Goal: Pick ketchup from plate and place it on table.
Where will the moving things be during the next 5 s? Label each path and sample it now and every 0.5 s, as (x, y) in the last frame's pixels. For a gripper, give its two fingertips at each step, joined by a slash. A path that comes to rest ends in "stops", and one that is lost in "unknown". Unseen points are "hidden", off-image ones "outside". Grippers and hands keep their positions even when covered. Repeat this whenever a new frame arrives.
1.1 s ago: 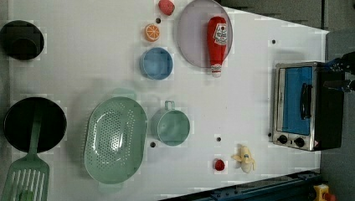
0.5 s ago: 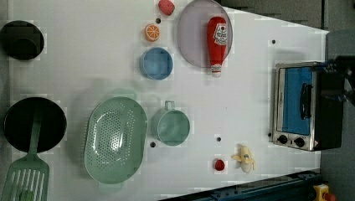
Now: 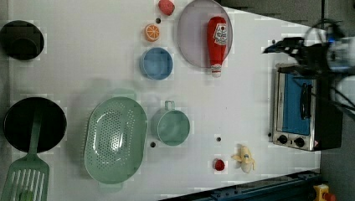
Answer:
red ketchup bottle: (217, 43) (217, 43) (217, 43) (216, 40) (219, 40) (222, 40) (241, 43) (282, 49) (276, 76) (247, 103) (233, 108)
black robot gripper: (262, 52)/(276, 70) (230, 49)/(247, 59) (215, 46)/(233, 53) (209, 48)/(220, 50) (212, 45)/(221, 48) (215, 43)/(222, 46) (233, 44)/(239, 47) (275, 50)/(281, 54) (268, 76)/(275, 80) (241, 100)/(249, 104) (236, 98)/(251, 108)

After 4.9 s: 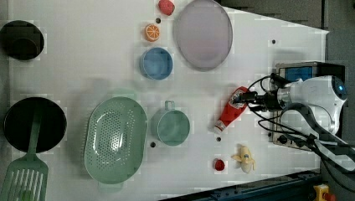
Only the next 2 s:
black robot gripper: (234, 100)/(248, 109) (245, 92)/(261, 104) (276, 89)/(292, 105) (309, 87)/(326, 106) (327, 86)/(343, 107)

